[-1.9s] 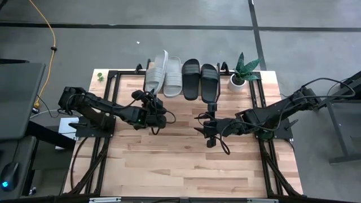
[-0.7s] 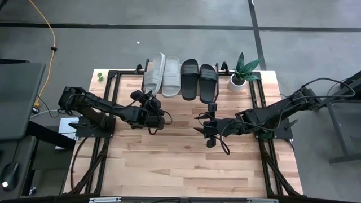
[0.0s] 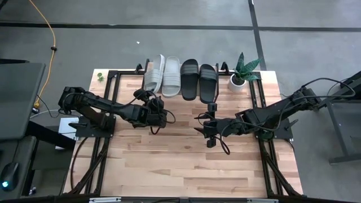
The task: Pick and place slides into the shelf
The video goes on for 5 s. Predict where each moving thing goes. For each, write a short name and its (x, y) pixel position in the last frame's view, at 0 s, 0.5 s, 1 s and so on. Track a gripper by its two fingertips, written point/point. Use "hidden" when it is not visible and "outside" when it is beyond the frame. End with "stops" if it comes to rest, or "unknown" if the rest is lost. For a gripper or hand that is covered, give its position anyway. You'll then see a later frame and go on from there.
robot's left gripper: (153, 89)/(160, 96) (157, 92)/(164, 99) (157, 96)/(163, 102) (161, 110)/(161, 110) (158, 128)/(158, 129) (157, 131)/(157, 131) stops
robot's right gripper: (194, 128)/(194, 119) (194, 128)/(194, 119) (193, 124)/(194, 115) (185, 108)/(187, 100) (178, 90)/(179, 84) (178, 76)/(179, 73) (169, 74)/(169, 73) (168, 74)/(168, 74) (165, 77)/(165, 77) (164, 76)/(164, 76) (161, 78)/(161, 78)

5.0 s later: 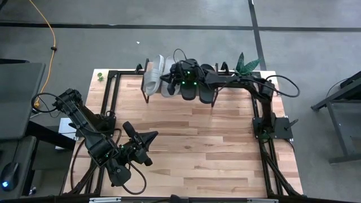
white slide sandal: (153, 75) (151, 75) (148, 75) stops
black slide sandal: (189, 80) (186, 80) (184, 80) stops
black slide sandal: (207, 83) (204, 84) (202, 84) stops
robot's left gripper: (158, 132)/(158, 132) (158, 132)/(158, 133) (158, 133)/(158, 133) (158, 133)/(158, 133) (157, 132)/(157, 132) (154, 129)/(154, 129) (148, 118)/(148, 118) (147, 101)/(147, 102) (144, 96)/(149, 102) (142, 86)/(148, 92) (140, 89)/(145, 94)
robot's right gripper: (161, 78)/(161, 78) (155, 80)/(155, 80) (155, 80)/(155, 80) (160, 76)/(160, 76) (167, 76)/(167, 76) (177, 82)/(177, 82) (179, 92)/(179, 92) (183, 88)/(183, 88) (192, 84)/(192, 84) (195, 79)/(195, 79) (197, 78)/(197, 78)

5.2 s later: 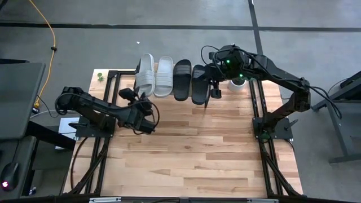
robot's left gripper: (139, 87)/(144, 92) (142, 91)/(147, 96) (144, 93)/(149, 98) (143, 96)/(149, 101) (144, 95)/(150, 99) (143, 93)/(148, 97) (143, 91)/(148, 95) (147, 91)/(150, 93) (148, 93)/(148, 93) (145, 93)/(145, 93) (146, 90)/(146, 91)
robot's right gripper: (197, 79)/(197, 79) (197, 79)/(197, 79) (197, 81)/(197, 81) (198, 82)/(198, 82) (198, 82)/(198, 82) (197, 83)/(197, 83) (197, 83)/(197, 83) (197, 83)/(197, 83) (199, 84)/(199, 84) (199, 84)/(199, 84) (197, 89)/(197, 89)

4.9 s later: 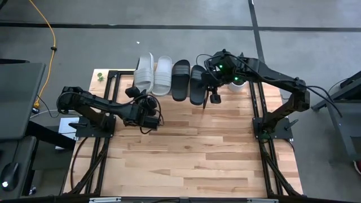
robot's left gripper: (146, 90)/(146, 90) (143, 94)/(144, 94) (143, 92)/(146, 96) (143, 87)/(149, 95) (148, 89)/(154, 96) (143, 97)/(143, 97) (135, 99)/(135, 99) (137, 123)/(137, 123) (152, 95)/(152, 95) (164, 79)/(164, 79) (158, 80)/(158, 80)
robot's right gripper: (197, 88)/(197, 88) (196, 89)/(196, 89) (196, 88)/(196, 88) (196, 90)/(196, 90) (193, 88)/(193, 88) (191, 85)/(191, 85) (204, 86)/(204, 86) (217, 92)/(217, 92) (220, 90)/(220, 90) (209, 79)/(209, 79) (209, 76)/(209, 76)

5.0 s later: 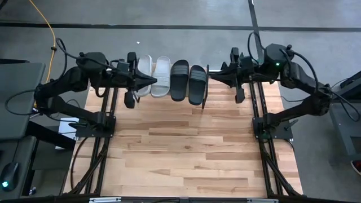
robot's left gripper: (158, 80)/(158, 80) (142, 78)/(142, 78) (136, 84)/(136, 84) (129, 94)/(129, 94) (128, 99)/(128, 99) (127, 101)/(127, 101) (130, 102)/(130, 102) (133, 103)/(133, 103) (137, 104)/(137, 104) (138, 104)/(138, 104) (140, 104)/(140, 104)
robot's right gripper: (209, 76)/(209, 76) (235, 79)/(235, 79) (236, 89)/(236, 89) (230, 96)/(230, 96) (241, 101)/(241, 101) (244, 103)/(244, 103) (239, 102)/(239, 102) (234, 105)/(234, 105) (231, 106)/(231, 106) stops

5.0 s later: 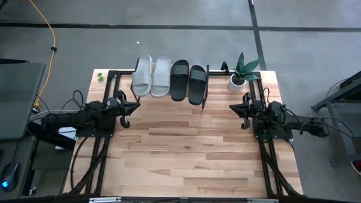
robot's left gripper: (140, 104)/(140, 104) (142, 107)/(142, 107) (143, 108)/(143, 108) (143, 109)/(143, 109) (144, 115)/(144, 115) stops

